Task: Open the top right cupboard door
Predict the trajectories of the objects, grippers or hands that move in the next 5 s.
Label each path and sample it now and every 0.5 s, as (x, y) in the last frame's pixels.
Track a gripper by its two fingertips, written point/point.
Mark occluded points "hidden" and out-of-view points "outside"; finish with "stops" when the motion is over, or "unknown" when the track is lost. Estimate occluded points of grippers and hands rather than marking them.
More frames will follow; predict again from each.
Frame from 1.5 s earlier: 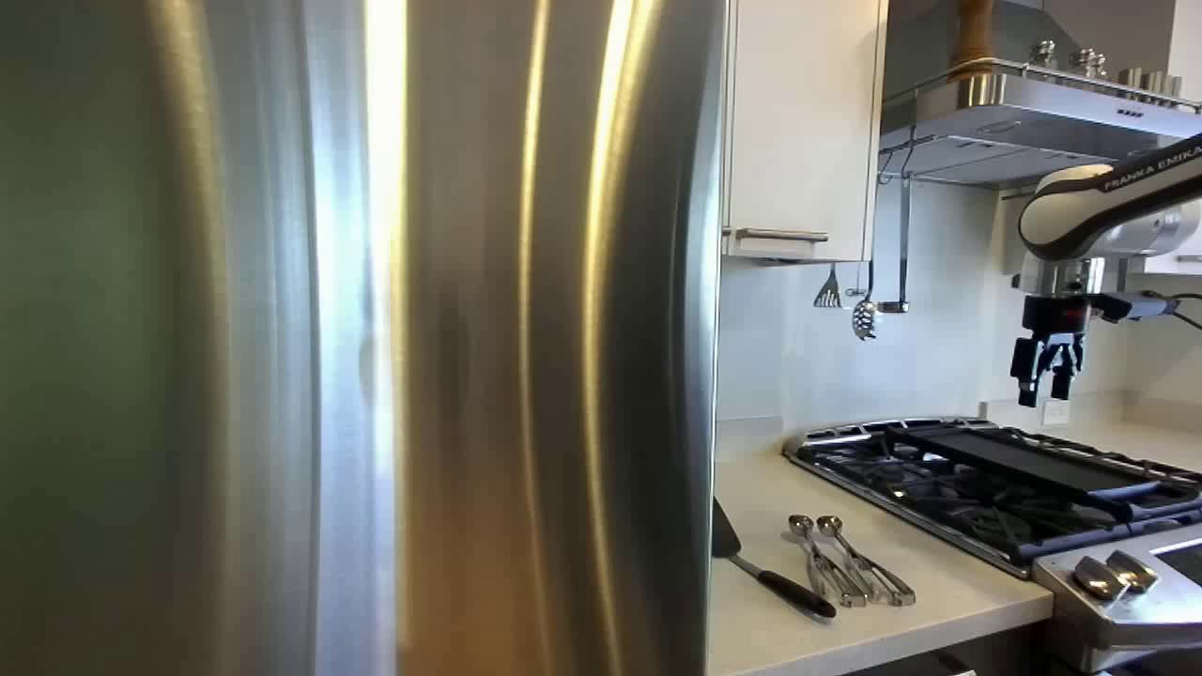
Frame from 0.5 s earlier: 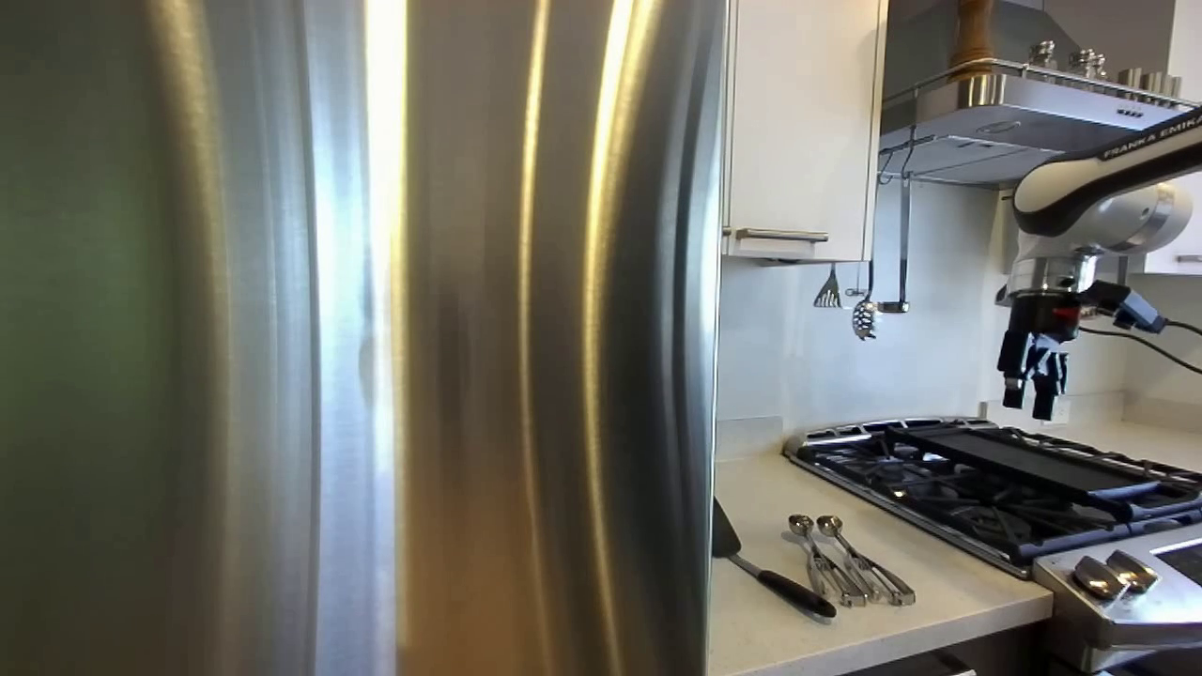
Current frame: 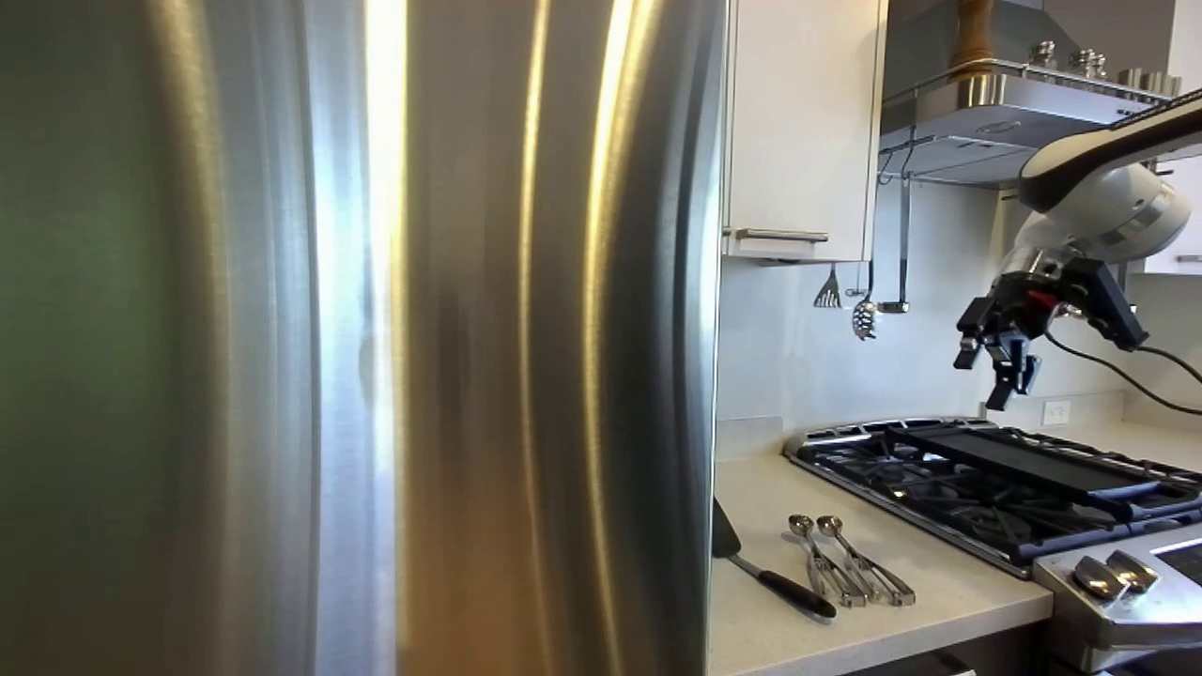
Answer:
gripper: (993, 409)/(964, 372) (938, 375)/(913, 323) (938, 376)/(912, 324) (925, 365)/(902, 310) (877, 308)/(861, 251) (837, 276)/(829, 220) (821, 269)/(817, 215) (814, 271)/(809, 217) (810, 257)/(811, 204) (800, 252)/(802, 199) (784, 264)/(785, 211)

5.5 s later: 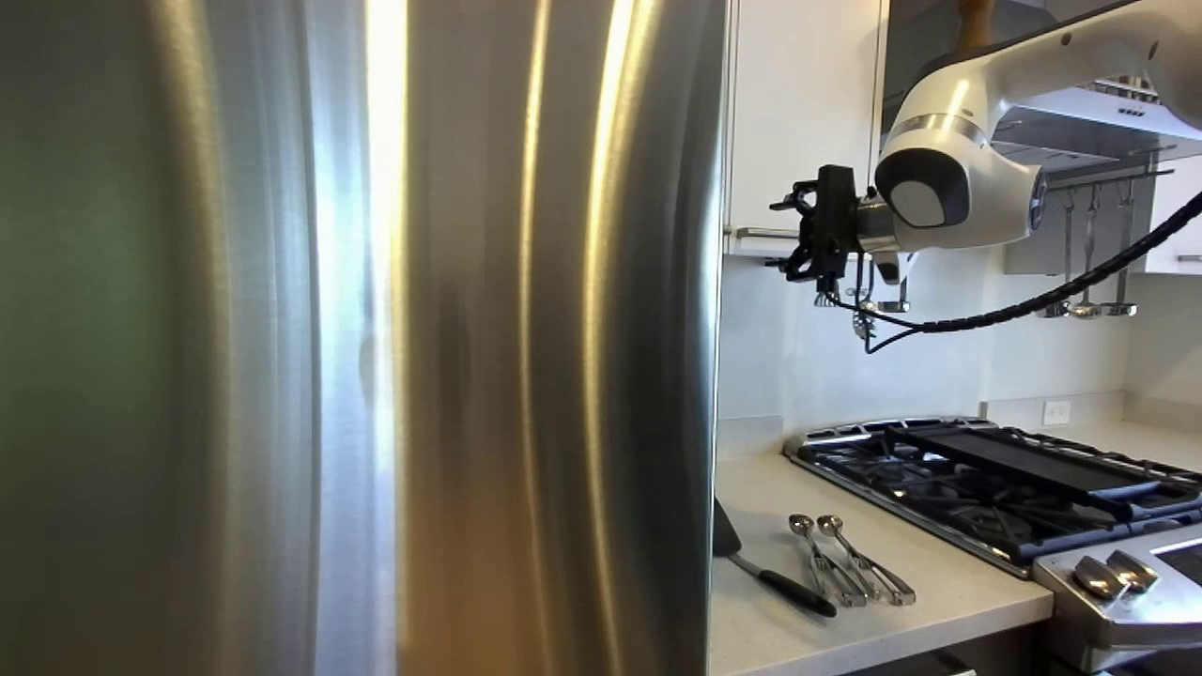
white cupboard door with metal handle: (806, 124) (806, 124) (806, 124) (806, 124) (806, 124) (807, 124) (816, 122) (837, 120) (861, 120) (894, 122) (920, 124)
gripper: (768, 263)/(771, 211) (756, 249)/(760, 197) (752, 254)/(753, 203) (747, 251)/(747, 220) (740, 242)/(741, 229) (743, 241)/(743, 230) (759, 239)/(758, 228) (809, 237)/(805, 225) (866, 234)/(861, 222) (941, 236)/(936, 224) (981, 237)/(975, 226)

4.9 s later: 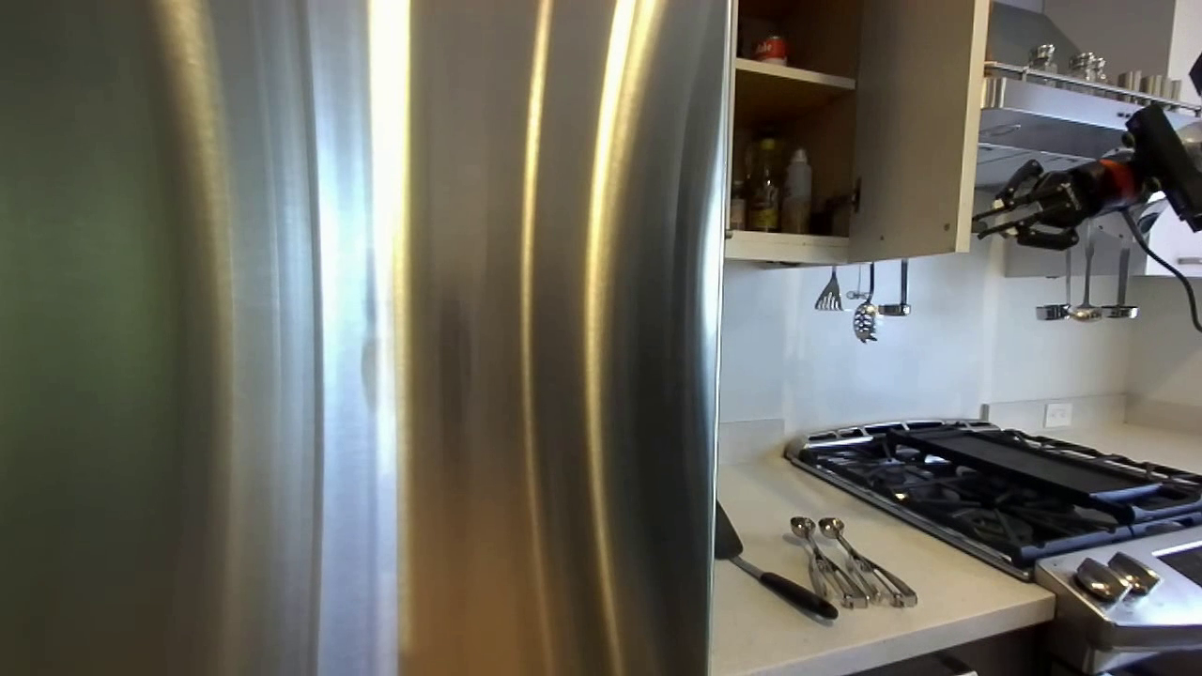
white cupboard door with metal handle: (918, 124) (931, 124) (946, 124) stops
gripper: (978, 237)/(972, 226) (997, 240)/(990, 226) (982, 257)/(965, 218) (988, 245)/(975, 202) (1029, 236)/(1008, 194) (1090, 235)/(1046, 201) (1172, 249)/(1108, 225) outside/(1144, 255) (1168, 286)/(1117, 247) (1122, 276)/(1082, 235) (1130, 269)/(1089, 233)

